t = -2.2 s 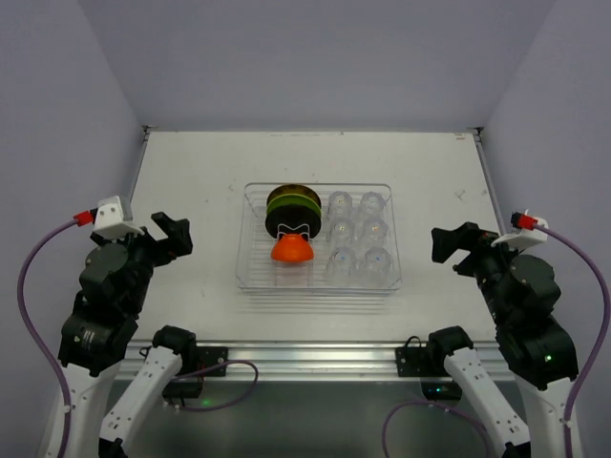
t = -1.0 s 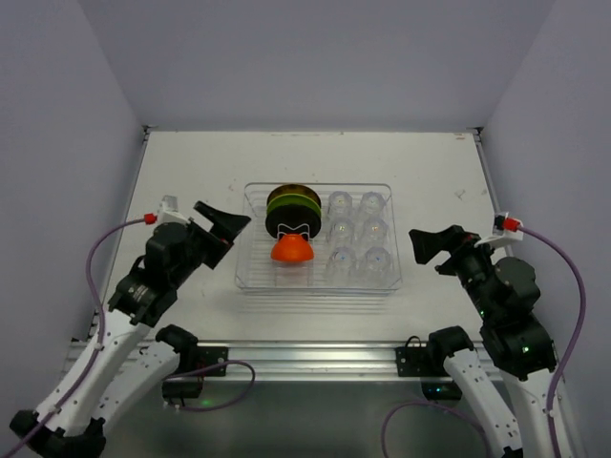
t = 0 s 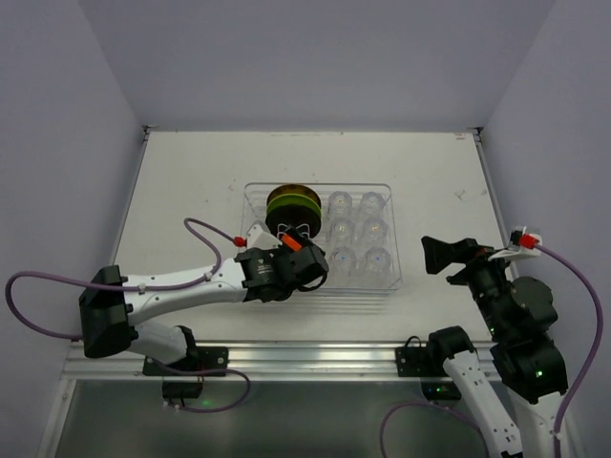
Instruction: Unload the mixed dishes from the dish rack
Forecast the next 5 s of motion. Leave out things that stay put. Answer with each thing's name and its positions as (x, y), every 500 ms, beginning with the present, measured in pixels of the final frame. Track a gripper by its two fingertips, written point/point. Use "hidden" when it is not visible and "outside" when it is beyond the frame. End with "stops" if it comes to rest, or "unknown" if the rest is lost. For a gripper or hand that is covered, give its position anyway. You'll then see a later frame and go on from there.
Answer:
robot's left gripper: (294, 274)/(317, 248) (285, 267)/(307, 241) (287, 261)/(304, 235) (289, 261)/(304, 236) (292, 258)/(305, 233) (292, 256)/(304, 231) (294, 253)/(305, 229) (294, 252)/(304, 228) stops
robot's right gripper: (426, 237)/(456, 242) (427, 238)/(458, 242) (425, 240)/(456, 243) (423, 241)/(454, 244) (422, 242)/(452, 244) (418, 244)/(448, 245) (416, 246)/(446, 245) (413, 247)/(442, 246) (410, 247)/(439, 246) stops

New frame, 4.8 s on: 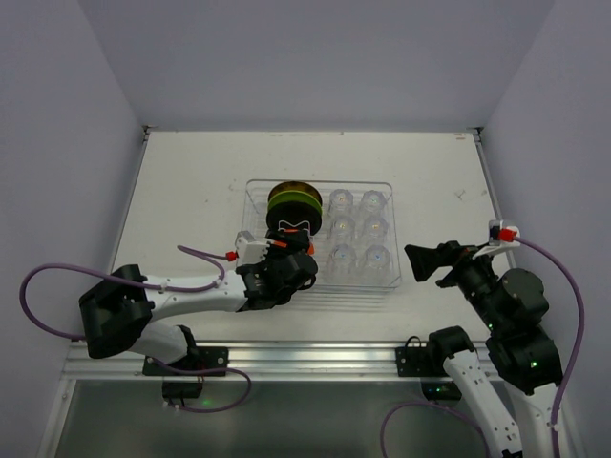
orange bowl: (293, 244) (292, 243) (292, 243) (292, 242) (292, 242) (291, 241) (291, 240) (291, 238) (291, 238) (291, 238) (290, 232)
robot's left gripper: (295, 248)/(303, 230) (293, 249)/(301, 233) (292, 250)/(301, 233) (295, 247)/(302, 231) (295, 246)/(302, 232) (293, 244)/(299, 229) (295, 242)/(299, 226) (296, 240)/(299, 228) (295, 241)/(297, 232) (295, 240)/(296, 233) (293, 233)/(294, 229)
robot's right gripper: (408, 246)/(437, 245) (407, 246)/(436, 245) (406, 247)/(435, 245) (405, 247)/(433, 246) (403, 248)/(431, 247) (399, 249)/(427, 247) stops

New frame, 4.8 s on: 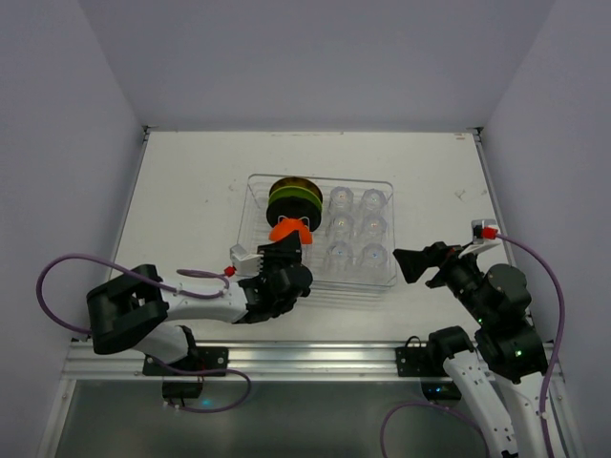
orange bowl: (290, 233) (290, 230) (292, 229) (299, 215) (298, 200) (297, 252) (324, 311) (335, 319) (335, 321) (327, 305) (367, 240)
robot's left gripper: (294, 235)/(295, 231) (293, 231)/(293, 228) (293, 222)/(293, 221) (298, 219)/(298, 219) (332, 197)/(332, 197) (312, 279)/(312, 279) (325, 347)/(325, 347) (334, 353)/(334, 353) (332, 352)/(332, 352) (335, 315)/(335, 338) (302, 220)/(327, 256)
robot's right gripper: (396, 250)/(423, 248) (396, 250)/(423, 248) (397, 250)/(423, 248) (397, 250)/(423, 248) (401, 243)/(428, 243) (389, 232)/(415, 233) (353, 273)/(373, 266) (350, 319)/(358, 313) (353, 315)/(353, 314) (348, 298)/(348, 298) (388, 238)/(388, 238)

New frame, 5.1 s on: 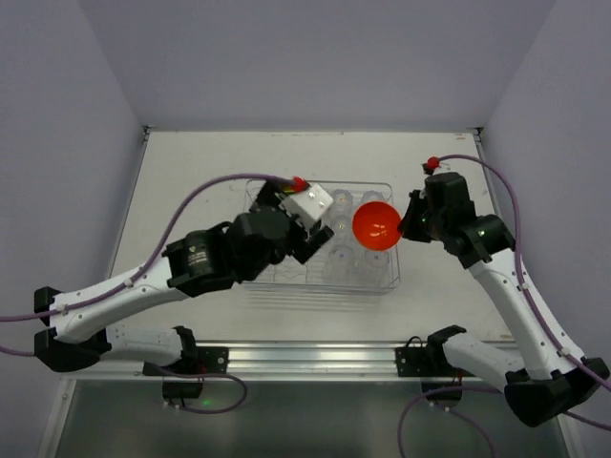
orange bowl: (377, 226) (406, 204) (423, 194) stops
robot's left gripper: (283, 198)/(316, 228) (190, 187)/(231, 183) (185, 212)/(225, 210) (204, 213)/(242, 212) (253, 197)/(286, 211) (291, 191)/(309, 214) (294, 199)/(306, 221) (292, 202)/(303, 219) (294, 205)/(300, 217) (292, 209)/(295, 216) (293, 203)/(295, 208)
robot's right gripper: (400, 228)/(400, 228) (442, 201)/(442, 201) (441, 204)/(442, 204) (443, 176)/(464, 197) (412, 202)/(434, 213) (397, 225)/(420, 229) (394, 228)/(415, 230) (392, 229)/(414, 229) stops

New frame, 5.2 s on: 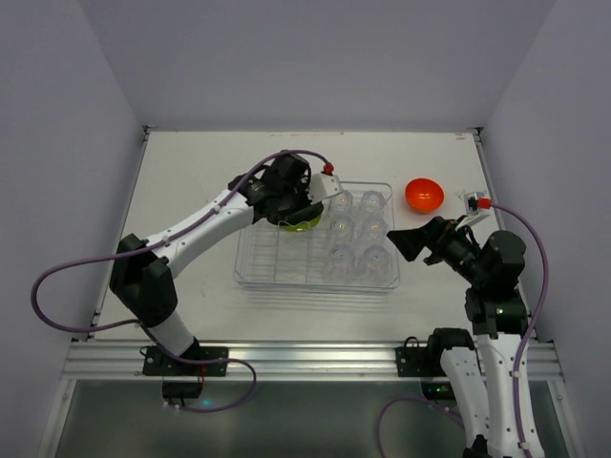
black plate: (295, 212) (302, 210) (307, 204) (264, 184) (223, 170) (194, 187) (183, 197) stops
robot's left gripper: (293, 201)/(295, 205) (294, 198)/(295, 201) (294, 195)/(295, 196) (277, 186)/(279, 187) (204, 181)/(204, 179) (172, 204)/(173, 202) (175, 210)/(177, 203) (170, 223)/(177, 195) (185, 182)/(208, 161) (295, 166)/(322, 188) (296, 179)/(313, 206)
robot's right gripper: (390, 233)/(410, 231) (389, 233)/(409, 231) (383, 232)/(397, 229) (374, 236)/(386, 231) (374, 244)/(385, 237) (377, 257)/(388, 247) (376, 263)/(388, 253) (376, 262)/(389, 252) (376, 259)/(390, 250) (378, 260)/(394, 248) (379, 258)/(396, 247)

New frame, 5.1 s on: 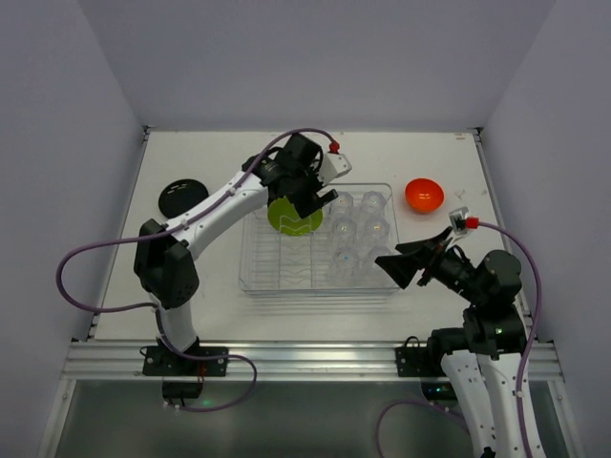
green plate: (295, 216) (295, 216) (295, 216) (295, 218) (297, 215) (298, 207) hidden (163, 146) (183, 188) (180, 194) (185, 199)
robot's left gripper: (297, 182)/(313, 209) (298, 197)/(309, 219) (299, 201)/(305, 214) (294, 204)/(296, 210) (295, 199)/(295, 201) (301, 189)/(302, 191) (283, 159)/(285, 160) (152, 165)/(153, 164) (172, 201)/(173, 200) (165, 210)/(170, 199) (158, 208)/(174, 182)

